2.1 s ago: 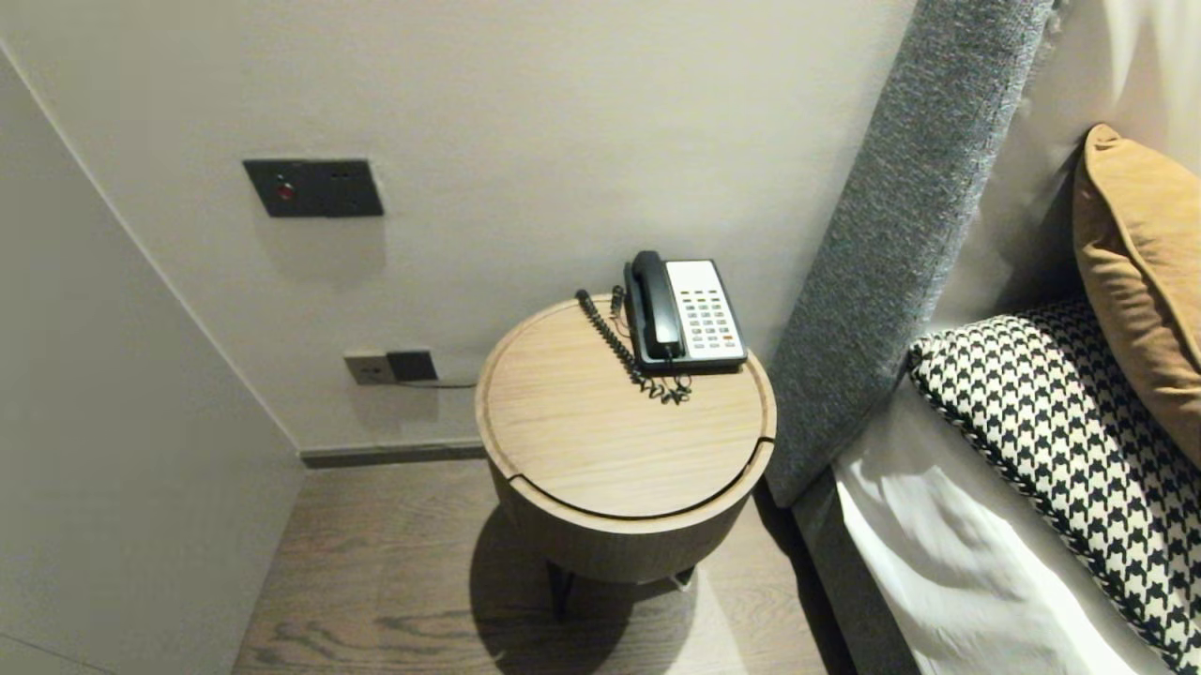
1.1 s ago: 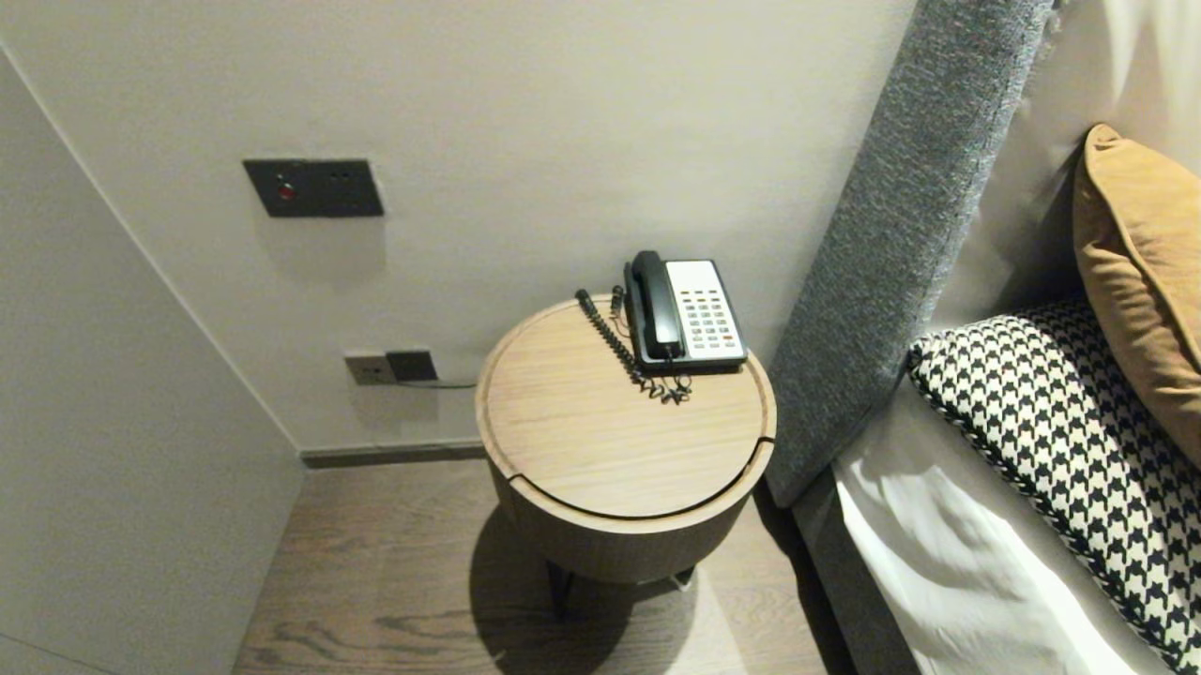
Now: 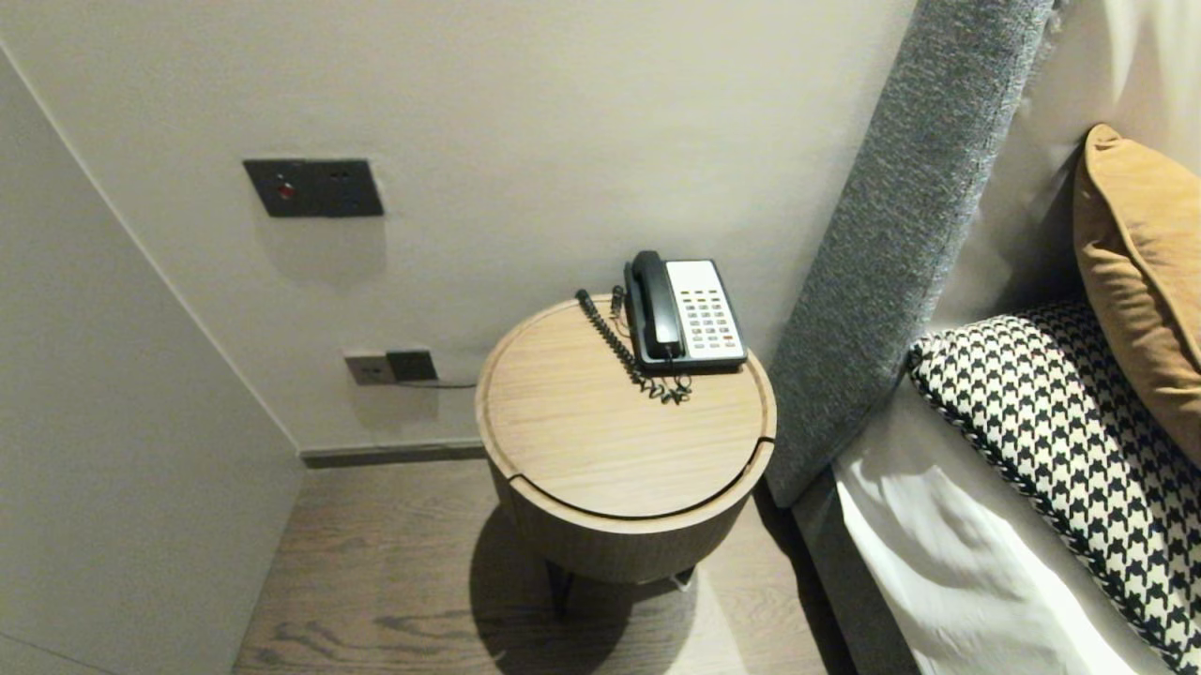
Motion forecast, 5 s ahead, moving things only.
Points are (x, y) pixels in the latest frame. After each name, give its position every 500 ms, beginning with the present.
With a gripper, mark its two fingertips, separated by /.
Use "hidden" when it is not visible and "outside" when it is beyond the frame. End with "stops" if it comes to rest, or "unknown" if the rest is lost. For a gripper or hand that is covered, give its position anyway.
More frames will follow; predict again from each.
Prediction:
robot's right gripper: outside (1192, 463)/(1195, 463) (998, 426)/(1001, 426) (861, 450)/(864, 450) (780, 448)/(783, 449) (739, 445)/(741, 446) (732, 458)/(734, 459) (738, 486)/(740, 487) (741, 514)/(743, 514) (756, 534)/(759, 535) (747, 482)/(749, 483)

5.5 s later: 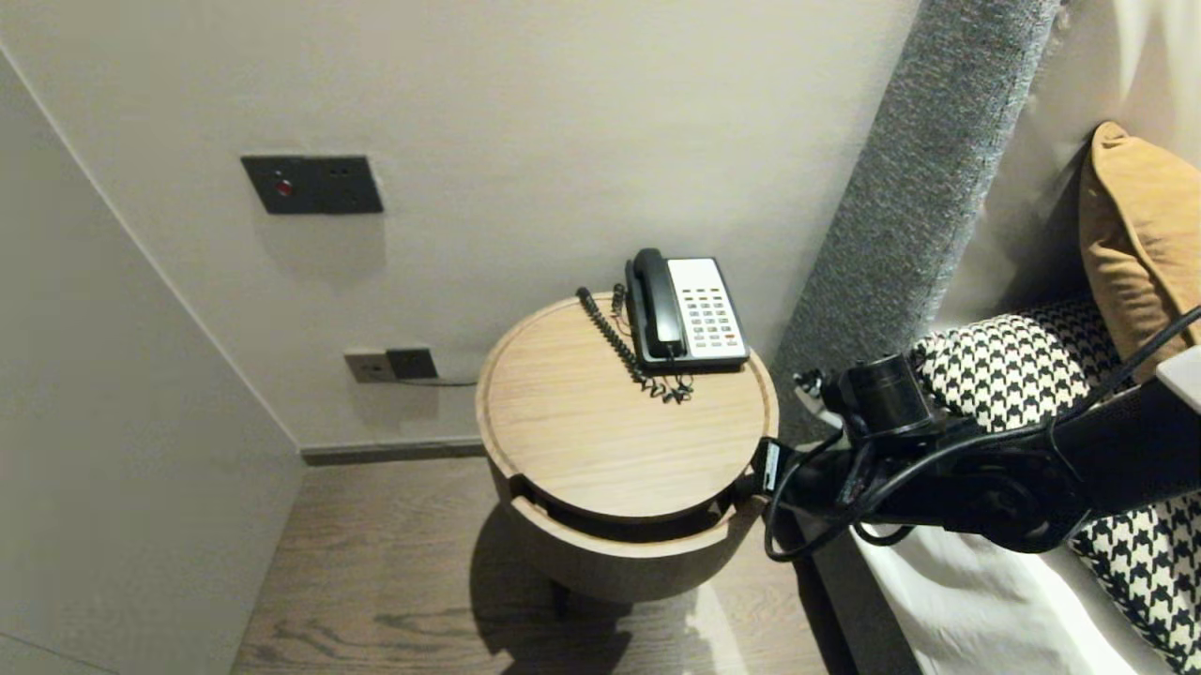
wooden drawer with curved front: (640, 512) (647, 536) (654, 560) (662, 581) (670, 602) (674, 613) stops
black remote control: hidden hidden (646, 534) (652, 555) (658, 577) (661, 589) stops
robot's right gripper: (735, 496)/(737, 497) (745, 535)/(747, 536) (755, 579)/(757, 579) (777, 644)/(780, 644) outside (809, 644)/(812, 645) (868, 534)/(871, 534) (897, 559)/(900, 557) (845, 538)/(847, 536) (774, 534)/(775, 531) (731, 579)/(749, 549)

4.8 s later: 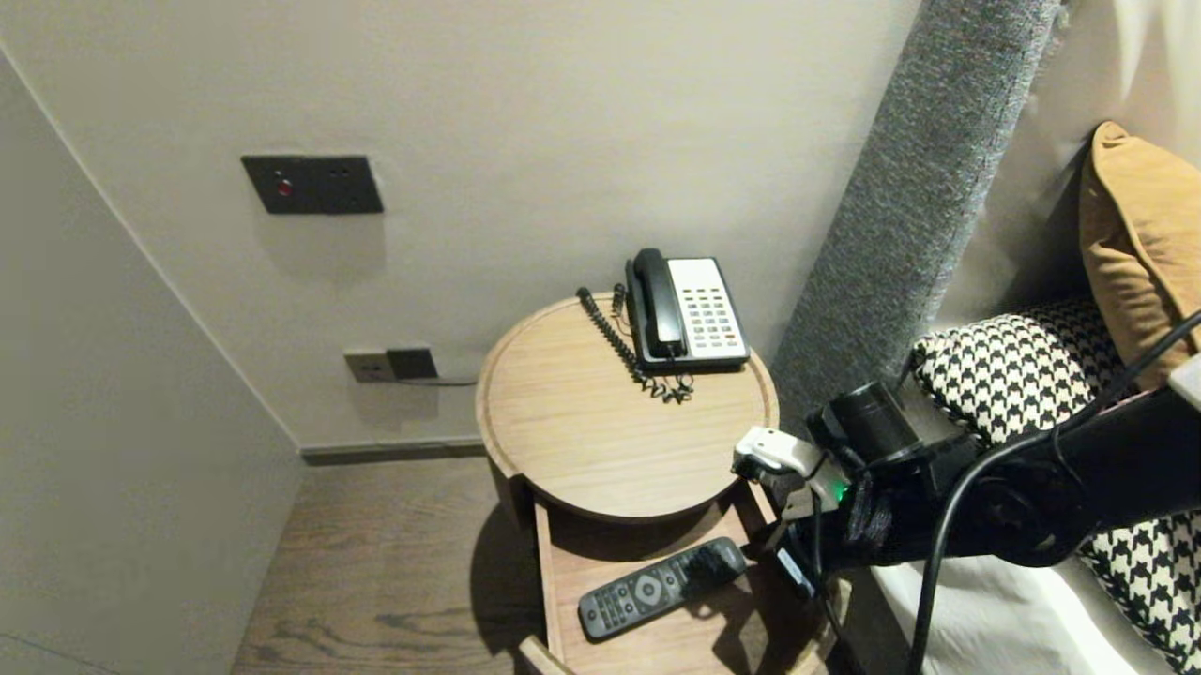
robot's right gripper: (743, 561)/(750, 550) (705, 583)/(734, 537) (668, 604)/(698, 543) (655, 636)/(682, 563) (647, 636)/(674, 562) (646, 637)/(673, 564) (651, 648)/(676, 572) (653, 660)/(678, 581) (657, 647)/(675, 590) (665, 641)/(677, 602) (666, 633)/(679, 594)

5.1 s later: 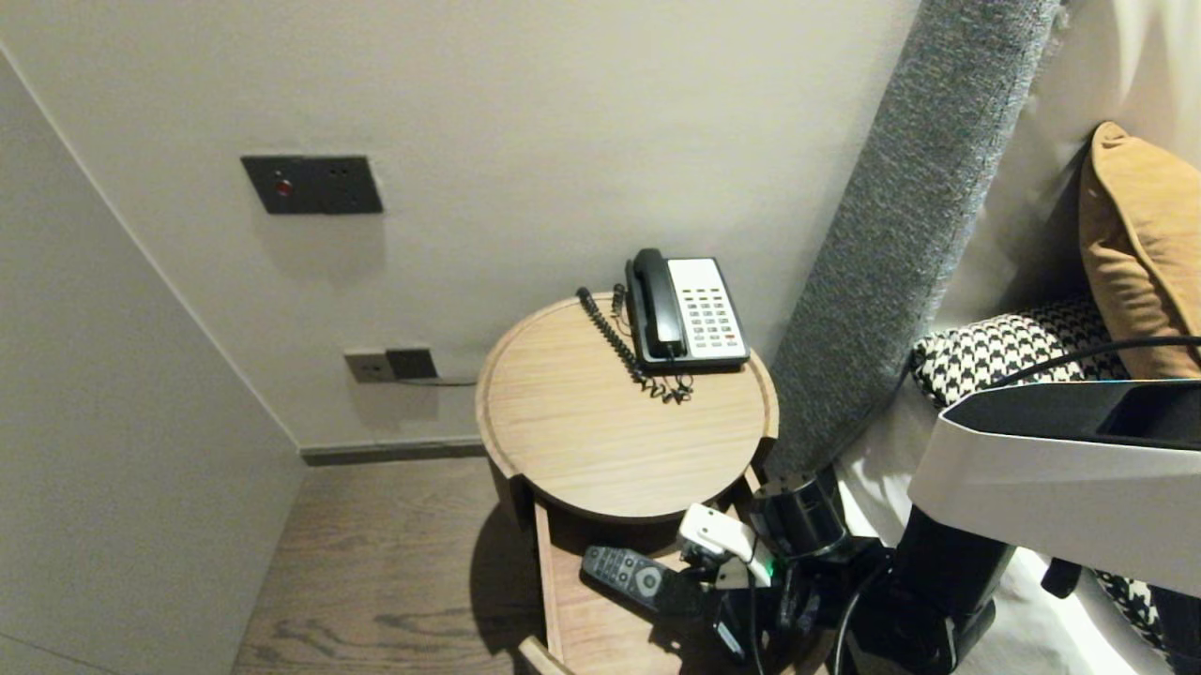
black remote control: (664, 589) (663, 582) (664, 578) (670, 568) (672, 512) (667, 443) (653, 418) (649, 423) (647, 433) stops
robot's right gripper: (664, 630)/(678, 591) (659, 616)/(674, 575) (663, 624)/(678, 579) (668, 616)/(684, 569) (665, 552)/(685, 512) (656, 470)/(679, 441) (641, 437)/(666, 418) (629, 437)/(656, 425) (629, 452)/(655, 439) (627, 457)/(659, 441) (624, 439)/(672, 414)

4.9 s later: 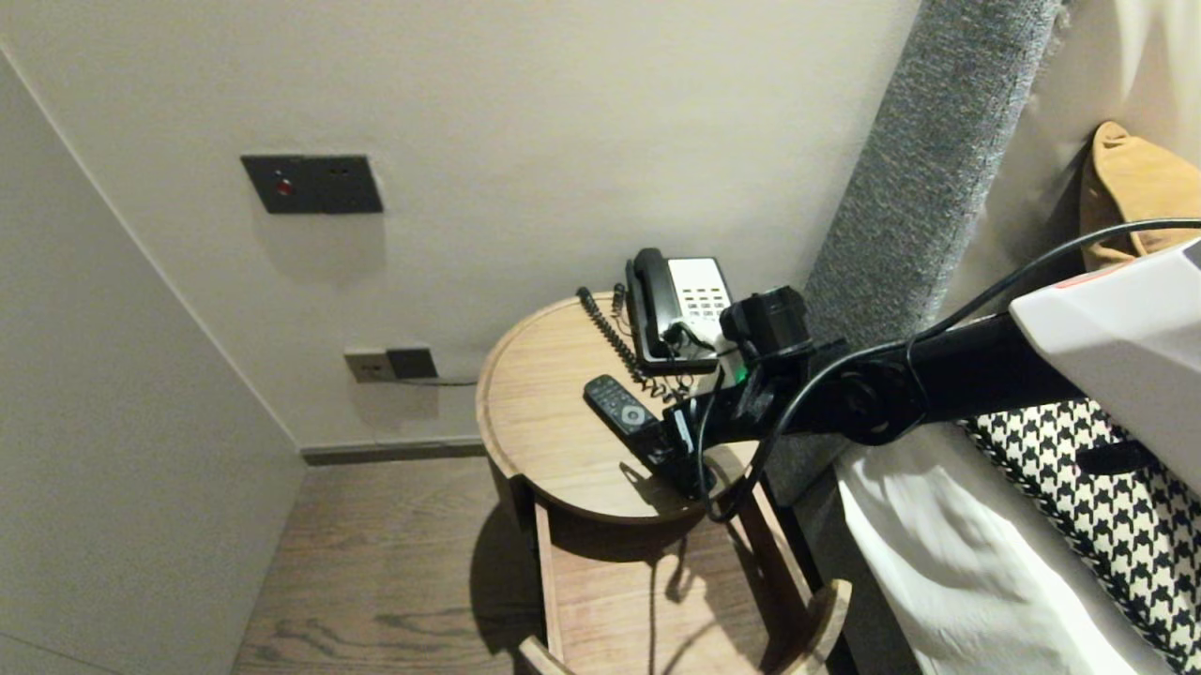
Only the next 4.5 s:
robot's right gripper: (624, 445)/(670, 421) (664, 410)/(707, 392) (784, 428)/(787, 428) (896, 537)/(898, 536) (917, 626)/(920, 625) (892, 641)/(895, 640) (877, 634)/(879, 633) (860, 624)/(862, 623) (844, 610)/(847, 610) (831, 592)/(833, 591)

